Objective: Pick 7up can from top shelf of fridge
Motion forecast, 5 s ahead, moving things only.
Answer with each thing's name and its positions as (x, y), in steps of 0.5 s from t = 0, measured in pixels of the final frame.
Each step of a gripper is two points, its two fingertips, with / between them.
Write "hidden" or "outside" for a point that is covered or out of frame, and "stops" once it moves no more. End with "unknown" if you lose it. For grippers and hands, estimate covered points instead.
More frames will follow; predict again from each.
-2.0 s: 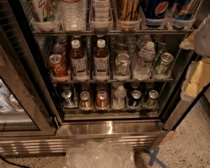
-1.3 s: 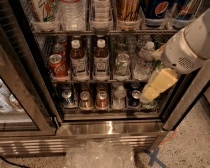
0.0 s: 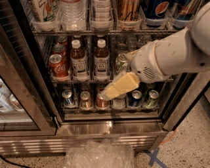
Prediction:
robot gripper with yellow fingers: (103, 96)/(126, 56) (75, 99)/(107, 61) (62, 97)/(100, 61) (52, 93)/(94, 58) (25, 90)/(71, 56) (6, 88)/(48, 55) (0, 88)/(40, 54) (0, 96)/(23, 62) (0, 104)/(6, 70) (0, 87)/(23, 66) (0, 71)/(40, 63)

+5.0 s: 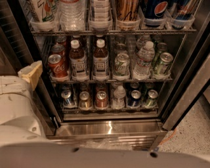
robot gripper with yellow fingers: (0, 71)/(40, 63) (0, 68)/(42, 61) (0, 64)/(45, 58) (0, 52)/(51, 45) (0, 41)/(55, 33) (0, 30)/(55, 22) (2, 19)/(53, 15) (7, 20)/(54, 17) (13, 20)/(55, 19) (18, 20)/(56, 19) (23, 17)/(58, 16)

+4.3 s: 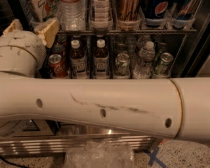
robot gripper with yellow fingers: (16, 21)/(56, 20) (21, 18)/(57, 17) (26, 15)/(58, 13) (25, 11)/(57, 9) (24, 8)/(55, 5) (24, 3)/(56, 0) (26, 0)/(58, 0) (27, 0)/(58, 0) (27, 0)/(57, 0) (28, 0)/(56, 0) (29, 0)/(54, 0)

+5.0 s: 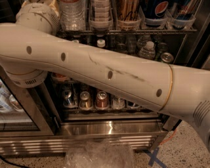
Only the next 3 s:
white 7up can: (41, 9) hidden hidden (33, 3) (36, 10) (42, 21) (50, 32)
robot gripper with yellow fingers: (29, 0)/(54, 0) (24, 0)/(49, 0) (20, 0)/(45, 0) (17, 0)/(45, 0) (19, 8)/(51, 7) (24, 18)/(57, 18) (31, 27)/(65, 29)

